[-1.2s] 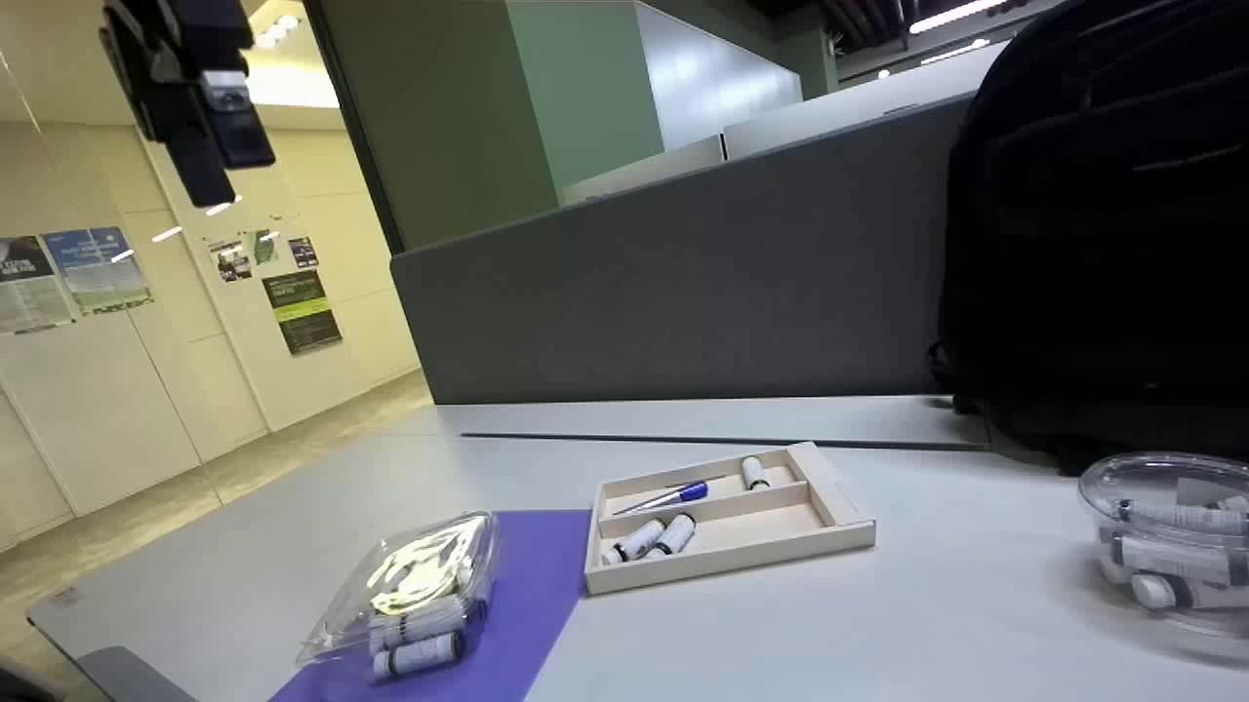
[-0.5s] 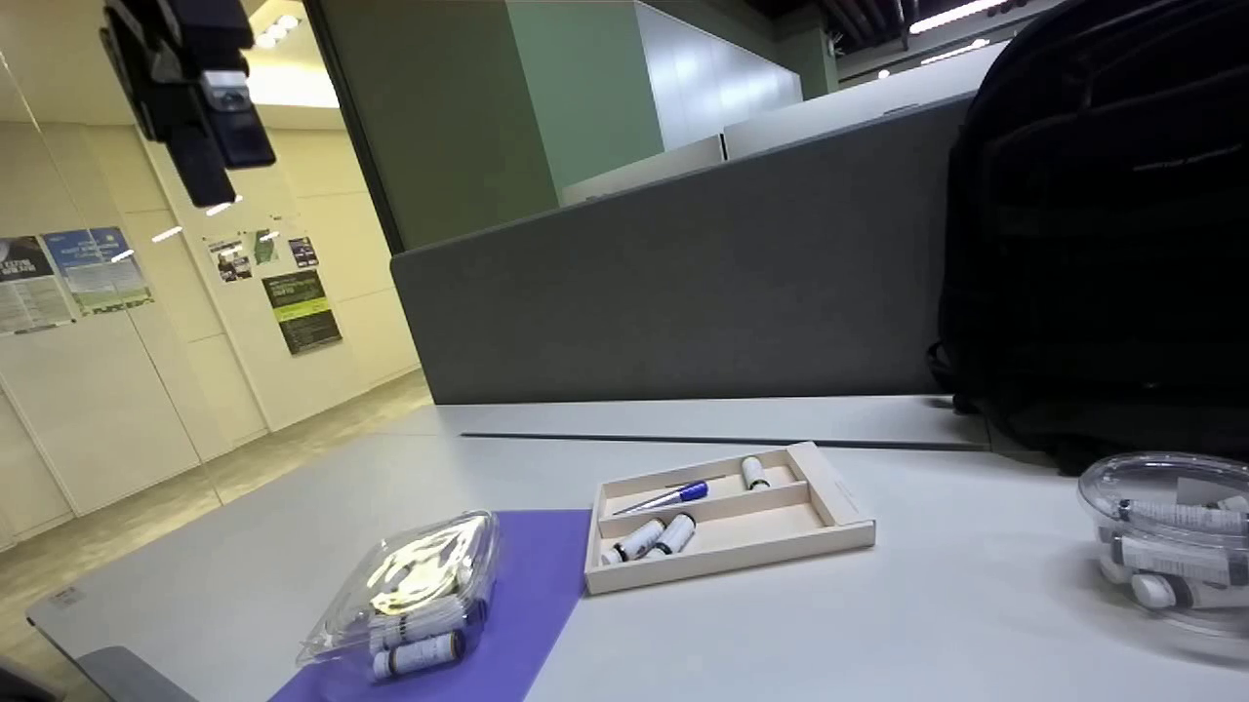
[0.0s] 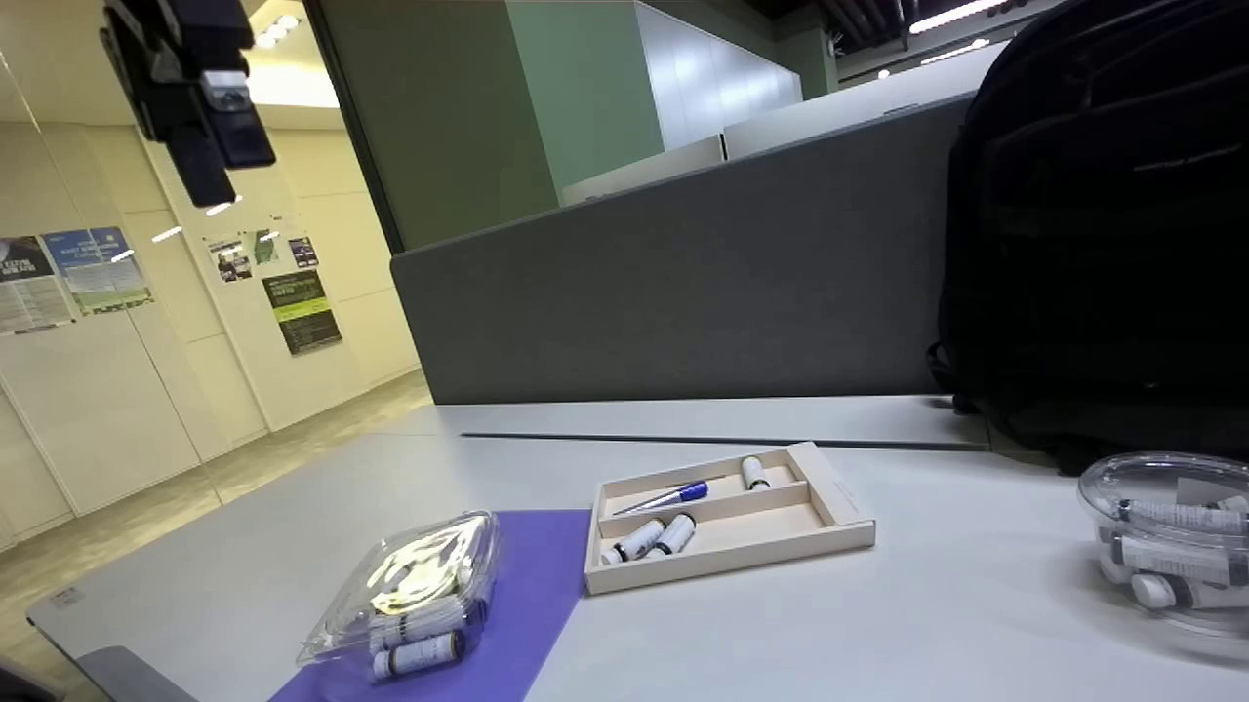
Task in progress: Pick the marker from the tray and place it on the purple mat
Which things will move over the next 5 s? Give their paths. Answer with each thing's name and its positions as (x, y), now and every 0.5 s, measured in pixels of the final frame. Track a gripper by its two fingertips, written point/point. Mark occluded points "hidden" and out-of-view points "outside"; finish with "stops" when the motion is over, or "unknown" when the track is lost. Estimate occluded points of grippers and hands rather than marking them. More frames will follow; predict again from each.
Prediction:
gripper: (255, 164)/(220, 199) (318, 162)/(276, 196) (514, 211)/(454, 230) (593, 264)/(530, 272) (612, 280)/(546, 286) (656, 292)/(591, 295) (712, 353)/(647, 352) (732, 406)/(666, 406) (741, 426)/(676, 428) (734, 434)/(671, 435) (718, 465)/(654, 473)

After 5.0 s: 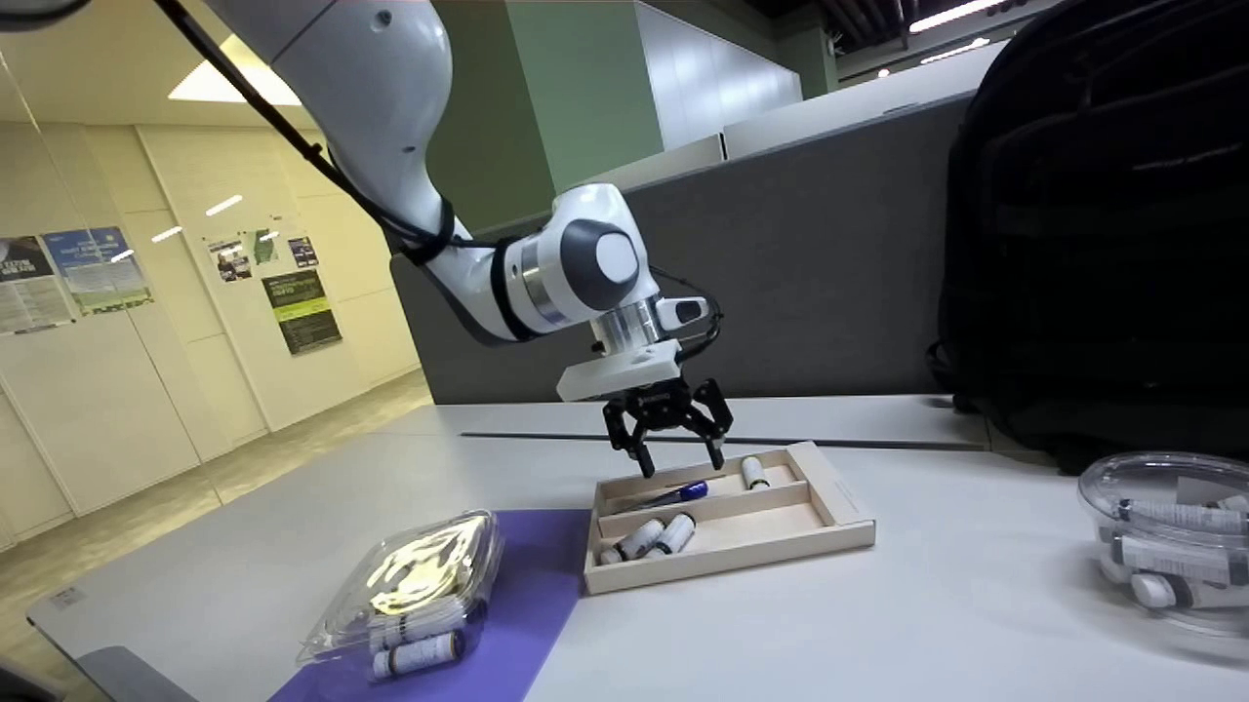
blue-capped marker: (663, 499) (663, 499) (665, 499) (666, 499) (661, 499) (641, 488) (603, 474) (572, 491) (564, 515) (570, 524) (572, 523)
gripper: (718, 465)/(654, 473) (710, 475)/(646, 487) (707, 485)/(641, 495) (705, 492)/(661, 498) (685, 489)/(668, 491) (664, 473)/(650, 476) (621, 450)/(608, 453) (584, 469)/(572, 473) (572, 496)/(553, 503) (578, 485)/(526, 503) (571, 434)/(508, 454)

